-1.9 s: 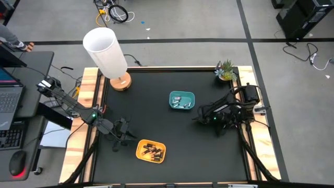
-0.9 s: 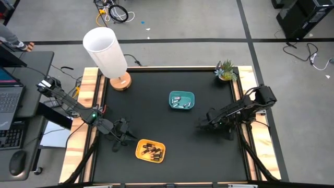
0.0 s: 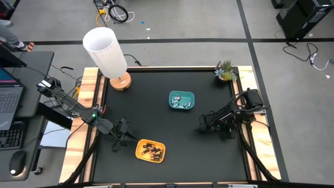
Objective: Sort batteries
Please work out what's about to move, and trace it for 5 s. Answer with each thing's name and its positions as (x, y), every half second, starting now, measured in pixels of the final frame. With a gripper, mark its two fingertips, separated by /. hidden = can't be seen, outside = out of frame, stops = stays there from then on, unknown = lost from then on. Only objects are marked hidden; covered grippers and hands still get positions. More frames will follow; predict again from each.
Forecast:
left gripper: (137, 138)/(136, 140) (137, 138)/(136, 140) (137, 138)/(136, 140) (138, 137)/(136, 139) (138, 136)/(136, 139) (138, 137)/(136, 140) (138, 137)/(136, 139) (140, 132)/(137, 136) (140, 128)/(138, 132) (130, 131)/(127, 137) (123, 135)/(117, 142)
right gripper: (195, 129)/(196, 131) (195, 131)/(196, 134) (195, 132)/(197, 136) (198, 134)/(200, 141) (194, 134)/(197, 142) (191, 134)/(193, 138) (191, 135)/(192, 139) (182, 130)/(183, 134) (175, 107)/(176, 111) (175, 101)/(172, 107) (176, 106)/(174, 114)

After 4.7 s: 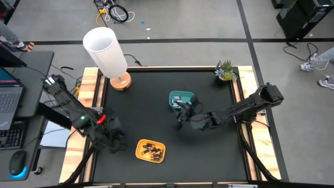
left gripper: (125, 134)/(121, 140) (121, 136)/(114, 143) (122, 140)/(114, 146) (121, 141)/(115, 145) (120, 142)/(116, 145) (134, 143)/(130, 146) (150, 147)/(148, 150) (154, 147)/(150, 151) (167, 134)/(167, 142) (168, 123)/(167, 129) (167, 117)/(166, 119)
right gripper: (175, 101)/(171, 107) (176, 109)/(176, 118) (181, 115)/(178, 121) (181, 117)/(179, 123) (181, 118)/(179, 124) (181, 118)/(179, 124) (180, 121)/(179, 127) (181, 124)/(180, 130) (191, 120)/(189, 124) (195, 109)/(193, 112) (195, 101)/(195, 104)

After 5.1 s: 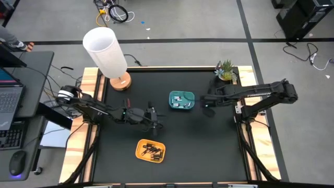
left gripper: (166, 115)/(166, 117) (166, 115)/(165, 117) (159, 114)/(159, 115) (158, 114)/(157, 116) stops
right gripper: (195, 100)/(195, 102) (190, 110)/(190, 112) (190, 114)/(191, 116) (188, 116)/(189, 118) (192, 123)/(193, 125) (193, 124)/(194, 125) (192, 124)/(193, 125) (186, 121)/(187, 123) (184, 117)/(185, 118) (189, 118)/(190, 119) (189, 119)/(190, 121)

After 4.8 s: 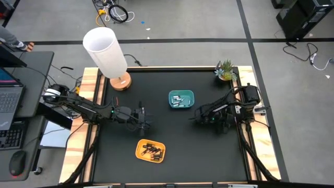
right gripper: (188, 119)/(189, 120) (190, 120)/(191, 122) (192, 121)/(193, 123) (192, 123)/(193, 124) (194, 128)/(195, 130) (196, 130)/(197, 134) (199, 126)/(197, 136) (201, 121)/(198, 137) (203, 124)/(202, 136) (204, 129)/(202, 137) (202, 135)/(202, 139)

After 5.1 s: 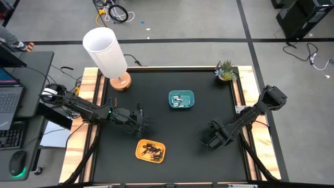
silver and black battery: hidden hidden (179, 100) (182, 99) (186, 97) stops
left gripper: (156, 118)/(156, 120) (156, 118)/(156, 120) (150, 114)/(149, 119) (139, 121)/(136, 130) (127, 132)/(123, 144) (131, 137)/(125, 148) (135, 139)/(129, 149) (137, 141)/(132, 148) (137, 143)/(134, 146) (136, 143)/(134, 146) (133, 140)/(131, 145)
right gripper: (201, 136)/(201, 139) (184, 125)/(185, 128) (179, 103)/(179, 107) (177, 99)/(176, 105) (177, 100)/(173, 107) (181, 108)/(176, 112) (179, 110)/(176, 115) (178, 111)/(175, 116) stops

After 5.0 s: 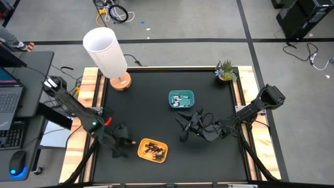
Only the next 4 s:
black and copper battery: (131, 143) (142, 147) (148, 154) stops
left gripper: (133, 140)/(131, 145) (145, 144)/(143, 148) (151, 140)/(148, 147) (138, 120)/(138, 125) (137, 103)/(136, 105) (127, 101)/(127, 102) (127, 106)/(127, 108) (127, 111)/(127, 112) (130, 110)/(129, 112)
right gripper: (177, 112)/(175, 118) (175, 117)/(173, 123) (180, 118)/(178, 124) (198, 113)/(198, 115) (200, 99)/(200, 101) (210, 93)/(210, 95) (214, 90)/(214, 92) (216, 87)/(216, 89) (216, 86)/(215, 88)

